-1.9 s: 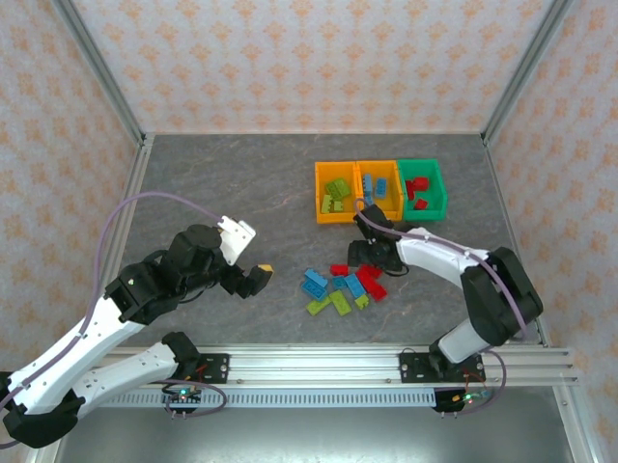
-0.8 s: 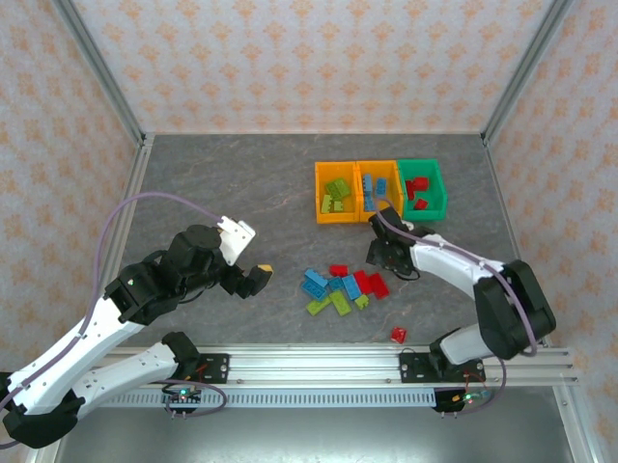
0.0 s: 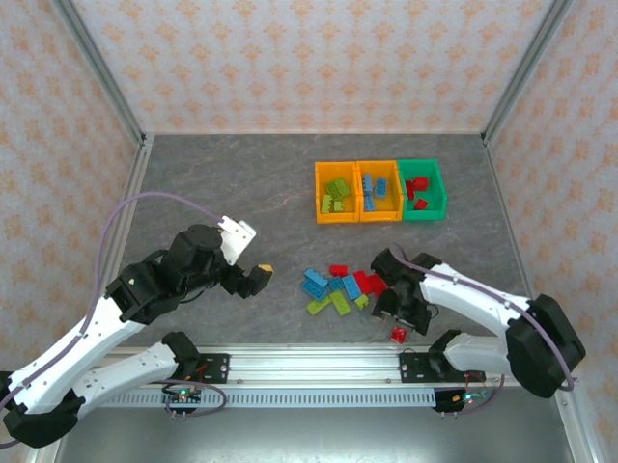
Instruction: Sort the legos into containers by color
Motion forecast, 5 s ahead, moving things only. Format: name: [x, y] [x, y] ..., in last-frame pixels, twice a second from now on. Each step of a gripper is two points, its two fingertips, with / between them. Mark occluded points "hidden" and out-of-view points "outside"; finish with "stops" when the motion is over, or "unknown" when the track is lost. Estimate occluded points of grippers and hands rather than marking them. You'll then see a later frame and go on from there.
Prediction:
small red brick: [398, 335] [403, 303] [409, 250] [415, 198] [426, 193] hidden hidden hidden hidden hidden hidden
long blue brick: [316, 278] [316, 278] [316, 278] [316, 278] [316, 278] [316, 278] [316, 278] [322, 268] [319, 256] stops
robot's left gripper: [237, 240]/[268, 266] [237, 240]/[268, 266] [253, 243]/[280, 272] [273, 234]/[300, 256] [269, 242]/[303, 250] [281, 268]/[309, 260] [298, 281]/[317, 272] [317, 263]/[323, 261] [323, 247]/[326, 246] [307, 223]/[327, 220] [306, 253]/[320, 252]
robot's right gripper: [384, 317]/[413, 328] [385, 327]/[399, 334] [375, 287]/[383, 291] [418, 196]/[424, 201] [420, 176]/[435, 187] [379, 206]/[402, 215] [375, 230]/[399, 237] [376, 236]/[399, 244] [379, 235]/[403, 243] [387, 230]/[411, 241] [385, 231]/[409, 242]

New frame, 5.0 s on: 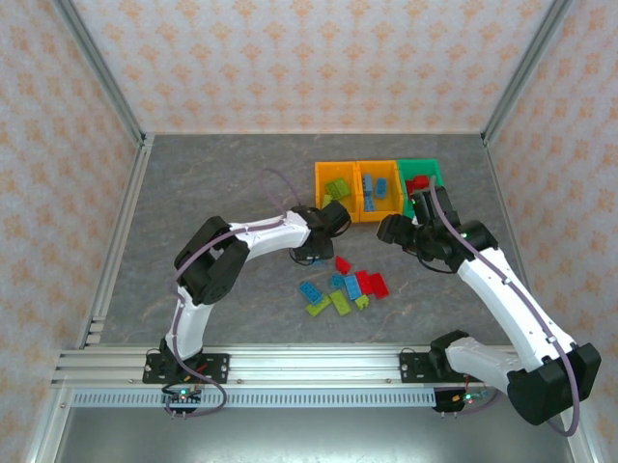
long blue brick: [316, 256] [346, 221] [369, 196] [383, 180] stops
medium red brick: [342, 264] [342, 264] [342, 264] [342, 265] [342, 266] [345, 264] [366, 241] [420, 184] [419, 191] stops
robot's left gripper: [306, 253]/[320, 252] [338, 220]/[347, 219] [369, 168]/[381, 168] [360, 172]/[375, 173] [277, 201]/[292, 206] [225, 226]/[255, 243] [243, 238]/[272, 269] [247, 242]/[273, 273] [229, 236]/[265, 251] [270, 271]/[299, 255] [288, 296]/[315, 279]
robot's right gripper: [385, 231]/[409, 242] [375, 232]/[397, 243] [384, 229]/[406, 241] [386, 235]/[409, 247] [343, 252]/[366, 254] [337, 263]/[346, 262] [359, 232]/[364, 232] [431, 183]/[435, 186] [420, 172]/[435, 185] [354, 243]/[375, 246] [361, 251]/[384, 254]

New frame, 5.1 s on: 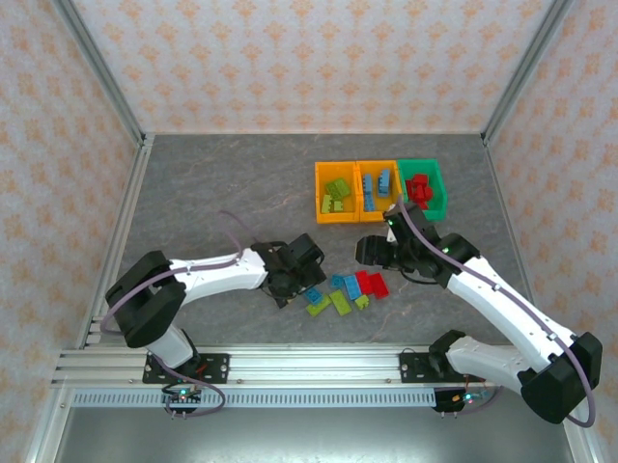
long blue brick: [310, 292] [319, 272] [339, 237] [379, 183] [375, 188] stops
long red brick: [378, 286] [378, 286] [378, 286] [378, 286] [378, 286] [378, 286] [378, 286] [380, 285] hidden [415, 188] [414, 188]
robot's left gripper: [292, 296]/[317, 280] [305, 294]/[316, 288] [329, 215]/[340, 212] [361, 173]/[376, 172] [348, 176]/[369, 175] [271, 205]/[301, 215] [244, 221]/[279, 244] [240, 224]/[274, 249] [261, 244]/[285, 279] [255, 239]/[282, 272] [247, 232]/[276, 263]
robot's right gripper: [361, 252]/[384, 255] [362, 253]/[385, 256] [381, 240]/[405, 247] [392, 237]/[416, 246] [393, 245]/[419, 254] [379, 280]/[402, 286] [372, 283]/[389, 288] [375, 282]/[390, 286] [413, 229]/[420, 234] [421, 179]/[432, 187] [406, 181]/[425, 193]

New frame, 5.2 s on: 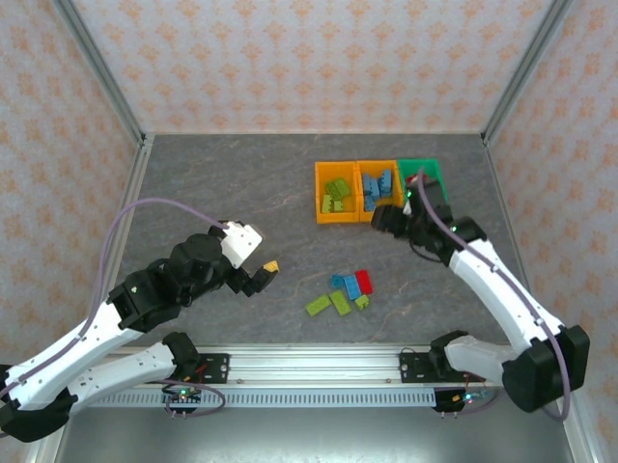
long red brick: [363, 282] [363, 282] [366, 282] [373, 282] hidden [419, 187] [424, 193] [430, 199] stops
robot's left gripper: [243, 230]/[273, 261] [246, 231]/[276, 262] [246, 232]/[276, 263] [246, 232]/[276, 263] [258, 243]/[282, 279] [252, 233]/[283, 261] [276, 250]/[305, 265] [318, 277]/[342, 279] [325, 280]/[344, 282] [322, 281]/[337, 283] [338, 260]/[347, 262]
robot's right gripper: [379, 217]/[400, 224] [358, 278]/[379, 281] [361, 278]/[376, 280] [369, 280]/[379, 281] [414, 222]/[422, 226] [421, 173]/[432, 180] [408, 189]/[426, 200] [394, 235]/[416, 245] [394, 238]/[416, 249] [394, 239]/[416, 249] [385, 240]/[404, 252]

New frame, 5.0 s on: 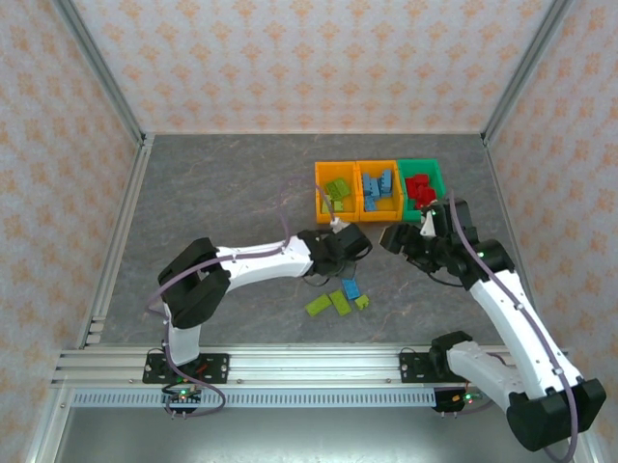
long blue brick: [351, 287] [351, 287] [351, 287] [351, 287] [351, 286] [363, 249] [380, 185] [369, 191] stops
robot's left gripper: [337, 261]/[346, 264] [368, 177]/[377, 179] [364, 188]/[381, 193] [303, 204]/[321, 214] [256, 242]/[284, 274] [259, 251]/[282, 287] [254, 250]/[278, 285] [273, 259]/[299, 288] [305, 292]/[326, 316] [318, 308]/[325, 317] [321, 260]/[328, 267]
robot's right gripper: [384, 240]/[404, 252] [393, 229]/[411, 243] [395, 230]/[414, 244] [356, 260]/[380, 266] [342, 282]/[359, 281] [356, 247]/[365, 247] [385, 174]/[396, 176] [381, 175]/[401, 180] [387, 231]/[412, 239] [385, 236]/[411, 246] [370, 242]/[394, 250]

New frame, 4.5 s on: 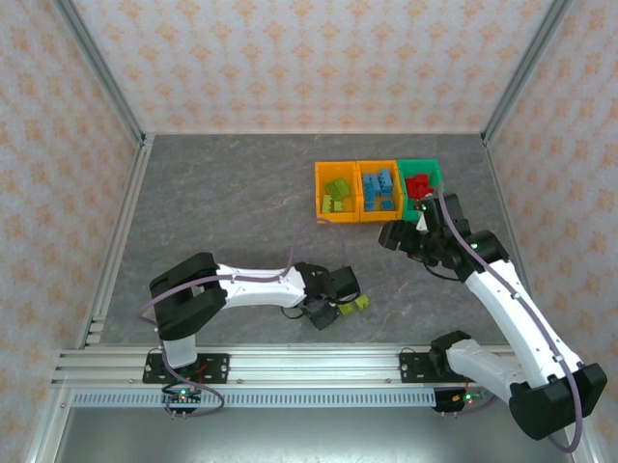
small green brick: [362, 302] [362, 302] [362, 302] [362, 302] [362, 302] [359, 302] hidden hidden hidden [346, 200] [346, 200]
robot's left gripper: [318, 308]/[325, 317] [321, 258]/[329, 264] [331, 183]/[343, 186] [321, 186]/[337, 189] [277, 213]/[298, 232] [260, 244]/[281, 271] [268, 254]/[287, 289] [256, 244]/[280, 276] [248, 237]/[275, 268] [264, 250]/[285, 283] [266, 250]/[287, 284]
robot's right gripper: [385, 236]/[410, 246] [370, 241]/[394, 250] [372, 240]/[395, 250] [371, 252]/[398, 259] [348, 297]/[376, 293] [356, 298]/[367, 296] [358, 239]/[368, 241] [339, 174]/[349, 175] [340, 193]/[361, 193] [333, 276]/[357, 271] [338, 307]/[351, 303]

